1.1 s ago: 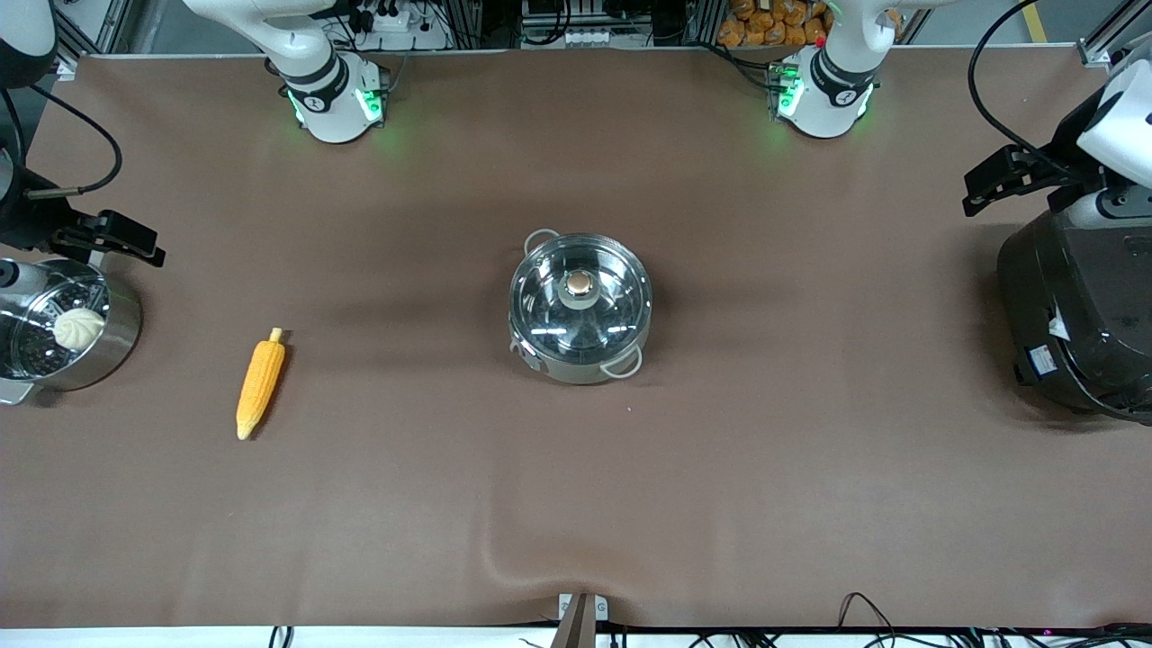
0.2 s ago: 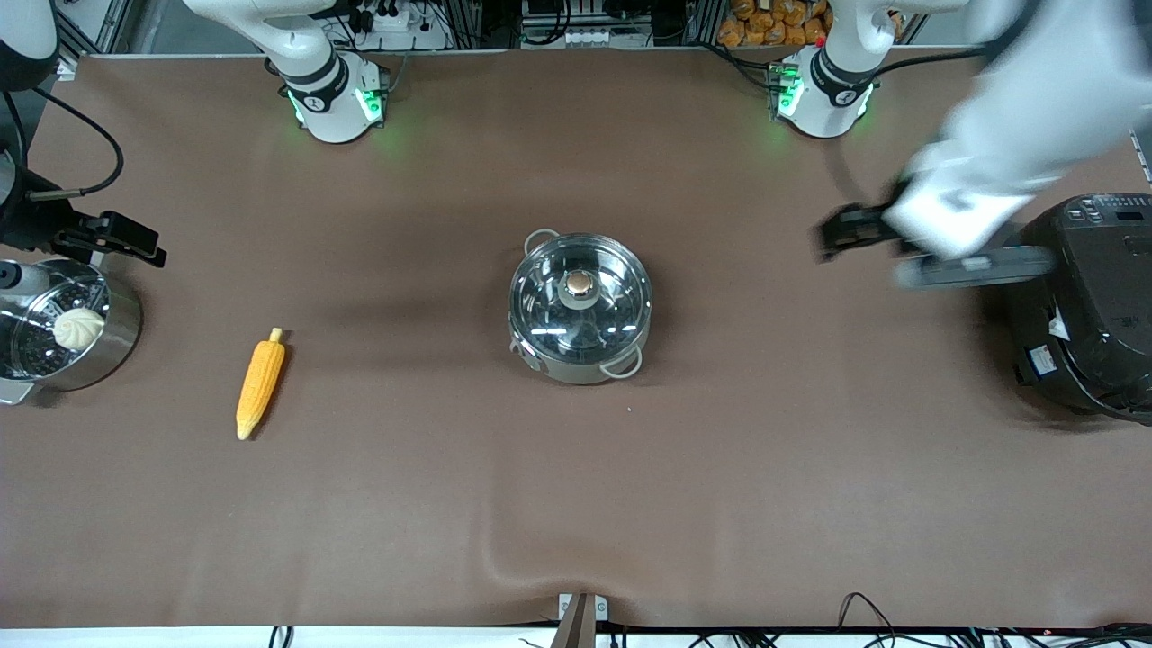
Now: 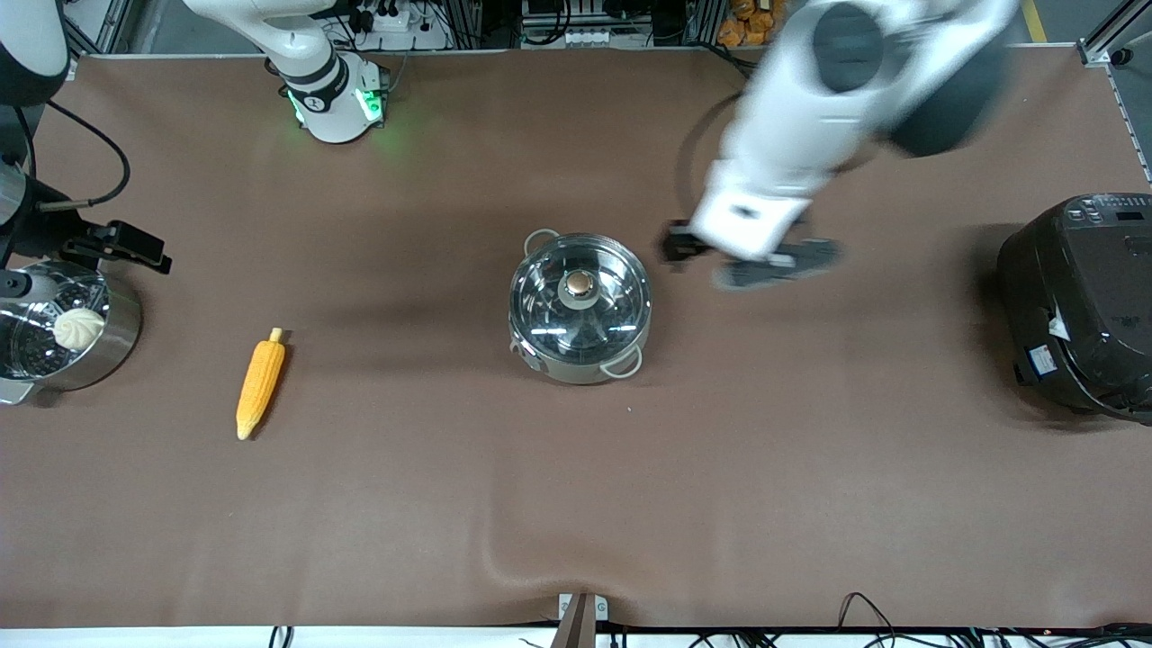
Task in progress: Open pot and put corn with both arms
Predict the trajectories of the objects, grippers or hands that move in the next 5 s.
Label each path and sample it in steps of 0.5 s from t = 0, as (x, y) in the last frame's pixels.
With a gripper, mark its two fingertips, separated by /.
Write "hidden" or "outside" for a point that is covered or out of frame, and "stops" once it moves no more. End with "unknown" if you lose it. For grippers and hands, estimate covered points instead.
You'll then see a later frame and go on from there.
yellow corn cob: (261, 383) (261, 383) (261, 383) (261, 383) (261, 383) (261, 383) (261, 390) (265, 398) (316, 382) (410, 343) (496, 311)
glass pot lid with knob: (580, 295) (580, 295) (580, 295) (580, 295) (580, 295) (580, 295) (604, 284) (654, 271) (816, 304) (857, 343) (832, 343)
robot's left gripper: (675, 267)/(738, 252) (567, 294)/(617, 266) (557, 309)/(600, 277) (558, 302)/(598, 274) (564, 301)/(601, 273) (568, 300)/(601, 276) (571, 297)/(593, 281) (640, 266)/(667, 249) (819, 303)/(851, 290) (862, 348)/(889, 338) (827, 343)/(851, 336)
robot's right gripper: (100, 265)/(166, 269) (138, 332)/(196, 338) (199, 357)/(248, 363) (219, 368)/(266, 374) (232, 370)/(277, 376) (237, 371)/(280, 376) (251, 374)/(272, 377) (256, 390)/(274, 391) (307, 369)/(325, 374) (409, 328)/(428, 337) (502, 292)/(517, 304)

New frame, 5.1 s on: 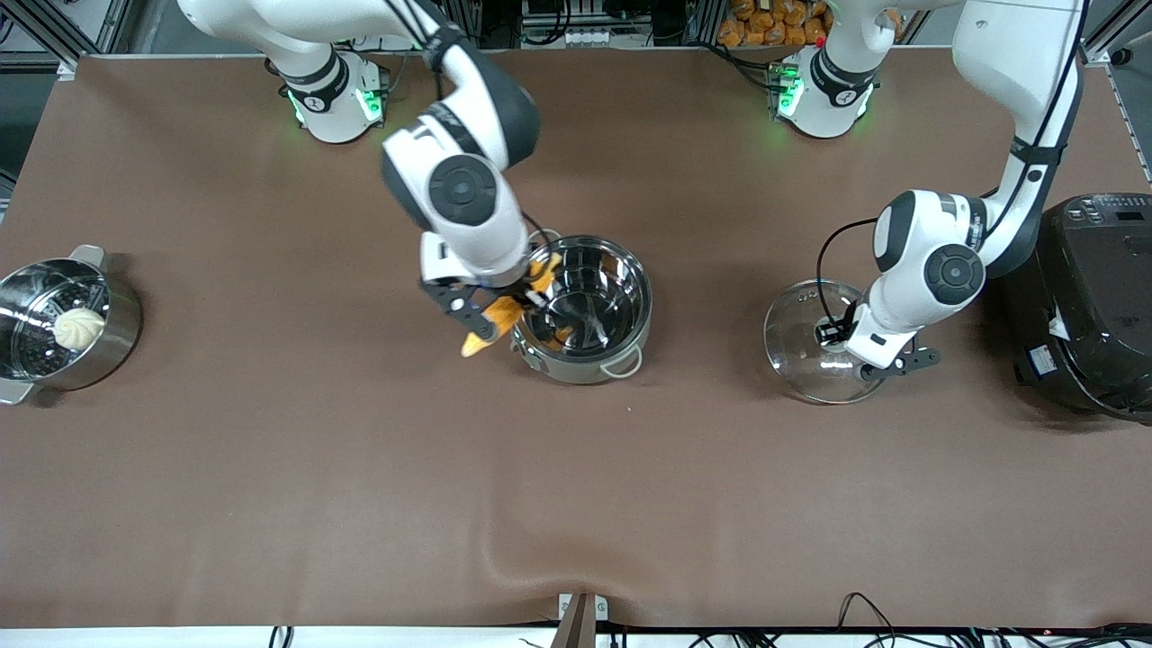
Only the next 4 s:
yellow corn cob: (509, 306) (566, 296) (583, 288) (580, 301) stops
robot's left gripper: (825, 341)/(849, 335) (822, 349)/(856, 340) (866, 357)/(918, 341) (920, 312)/(982, 295) (956, 301)/(1022, 285) (974, 281)/(1044, 269) (980, 270)/(1054, 260) (986, 254)/(1060, 245) (985, 238)/(1059, 229)
robot's right gripper: (514, 291)/(529, 304) (566, 283)/(581, 294) (581, 271)/(598, 279) (577, 276)/(595, 282) (549, 296)/(593, 308) (531, 290)/(583, 305) (261, 252)/(326, 260) (33, 261)/(105, 258) (17, 256)/(97, 252)

